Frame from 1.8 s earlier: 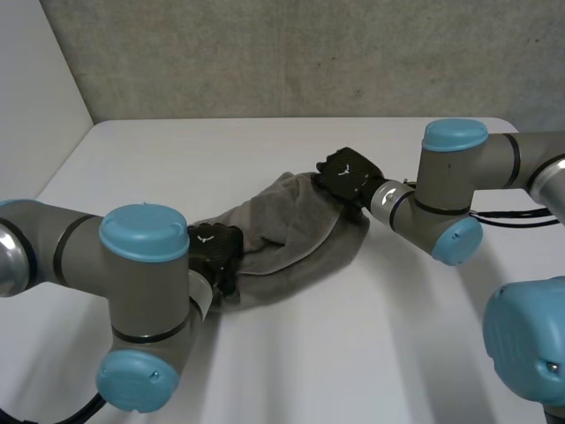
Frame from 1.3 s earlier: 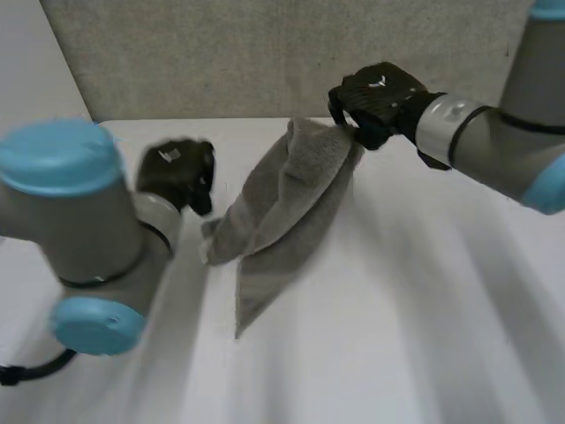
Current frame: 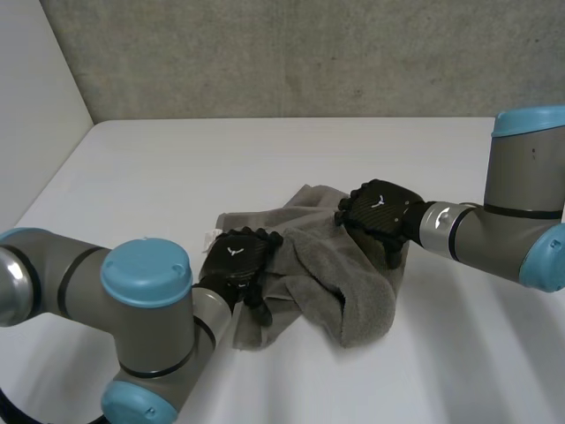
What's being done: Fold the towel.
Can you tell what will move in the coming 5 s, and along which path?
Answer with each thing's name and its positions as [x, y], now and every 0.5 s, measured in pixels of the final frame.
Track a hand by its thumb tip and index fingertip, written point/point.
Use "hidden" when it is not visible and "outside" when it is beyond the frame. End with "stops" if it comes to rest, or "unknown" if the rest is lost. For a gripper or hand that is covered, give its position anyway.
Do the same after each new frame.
grey towel: [317, 262] [317, 262] [317, 262] [318, 260] [325, 249] [337, 244] [336, 195] [309, 126] [260, 36] [262, 107] [274, 228]
left black-gloved robot hand: [267, 322]/[281, 241] [270, 317]/[283, 235] [267, 322]/[282, 236] [259, 332]/[279, 244] [276, 319]/[295, 242] [287, 285]/[302, 245] [255, 177]/[267, 144] [221, 93]/[237, 57] outside [156, 120]/[175, 95] [170, 274]/[200, 216]
right black-gloved robot hand: [393, 265]/[338, 222] [382, 238]/[343, 208] [383, 226]/[357, 203] [378, 259]/[338, 218] [410, 202]/[394, 177] [432, 209]/[418, 179] [450, 141]/[432, 116] [471, 116]/[444, 93] outside [373, 134]/[342, 101] [394, 252]/[366, 221]

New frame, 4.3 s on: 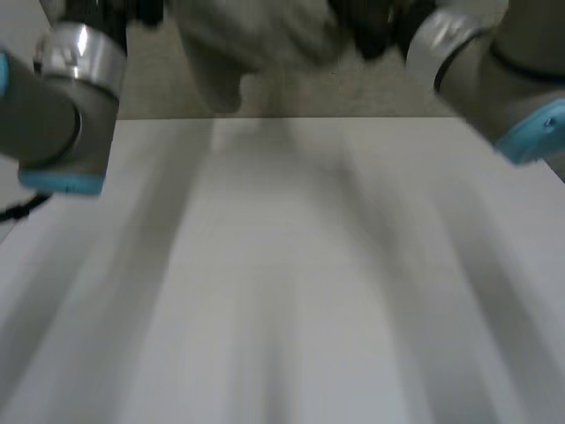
grey towel: [257, 31] [270, 220] [280, 239] [285, 244] stops
left black-gloved robot hand: [146, 19]/[159, 13] [171, 271]/[199, 216] [169, 277]/[201, 215] [183, 300]/[206, 232] [193, 308]/[216, 229] [186, 297]/[209, 221] [165, 291]/[189, 219] [145, 285]/[169, 216] [164, 287]/[183, 237] [170, 285]/[188, 248] [169, 281]/[186, 255]
right black-gloved robot hand: [367, 54]/[340, 22] [380, 254]/[344, 220] [415, 249]/[398, 221] [426, 252]/[413, 225] [424, 255]/[411, 229] [423, 256]/[410, 230] [422, 258]/[410, 232] [422, 260]/[410, 233] [421, 262]/[408, 234] stops

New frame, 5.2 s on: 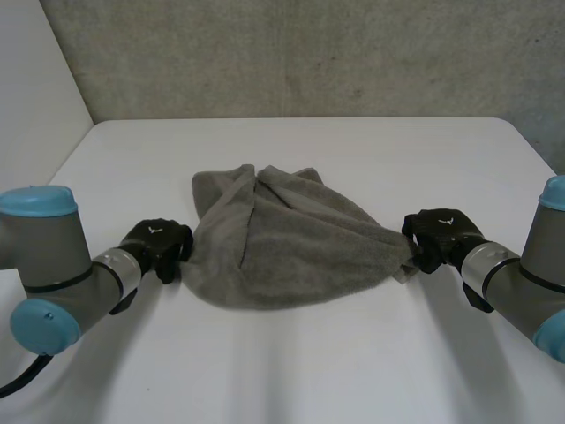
grey towel: [283, 246] [292, 236] [303, 223] [305, 212] [276, 205] [253, 202] [258, 209] [258, 209] [269, 174] [305, 174] [283, 97]
left black-gloved robot hand: [169, 279]/[185, 257] [166, 254]/[181, 230] [152, 179]/[166, 158] [139, 131]/[151, 110] [128, 183]/[136, 163] [117, 222]/[122, 203] [108, 208]/[111, 187] [112, 209]/[115, 190] [91, 174]/[95, 153] [68, 149]/[77, 126] outside
right black-gloved robot hand: [421, 265]/[407, 237] [430, 239]/[417, 216] [427, 149]/[406, 119] [420, 92]/[392, 58] [395, 170]/[364, 137] [379, 235]/[349, 201] [401, 250]/[380, 205] [388, 258]/[373, 227] [451, 118]/[432, 95] [523, 137]/[486, 113] outside

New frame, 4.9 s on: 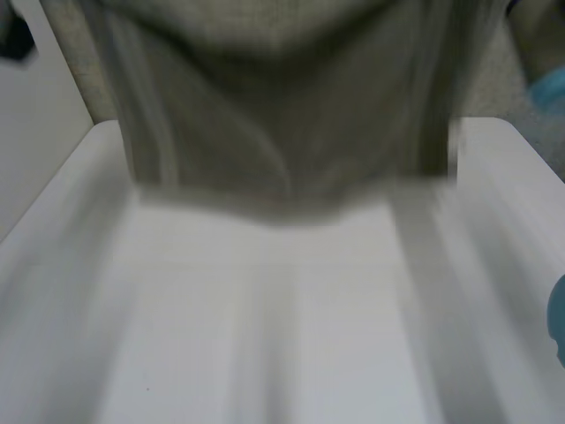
grey towel: [290, 97] [256, 97] [272, 196] [293, 225] [292, 222] [289, 219] [289, 219] [291, 219] [306, 221] [327, 223] [324, 225]
left black-gloved robot hand: outside [73, 79]/[73, 55] [105, 216]/[110, 197] [95, 209]/[100, 190] [132, 195]/[136, 178] [135, 173]/[133, 130] [139, 177]/[134, 96] [150, 223]/[151, 137] [153, 232]/[153, 146] [154, 236]/[153, 148] [160, 237]/[160, 149]
right black-gloved robot hand: outside [426, 76]/[403, 42] [447, 223]/[415, 197] [484, 221]/[445, 194] [435, 187]/[407, 160] [436, 146]/[413, 96] [449, 151]/[421, 80] [459, 247]/[426, 202] [468, 241]/[444, 208] [486, 241]/[461, 204] [484, 243]/[460, 210]

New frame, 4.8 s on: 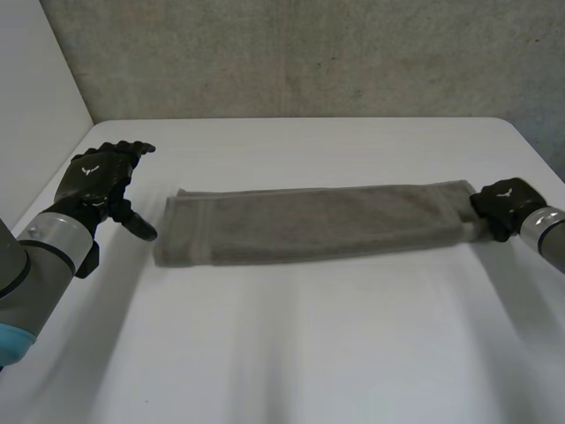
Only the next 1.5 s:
grey towel: [329, 223] [317, 227] [304, 230] [297, 232]
left black-gloved robot hand: [154, 237]/[153, 148] [169, 237]/[171, 149] [183, 238]/[189, 150] [192, 238]/[200, 151]
right black-gloved robot hand: [499, 238]/[477, 208] [461, 249]/[435, 212] [424, 260]/[393, 216] [402, 266]/[368, 218]

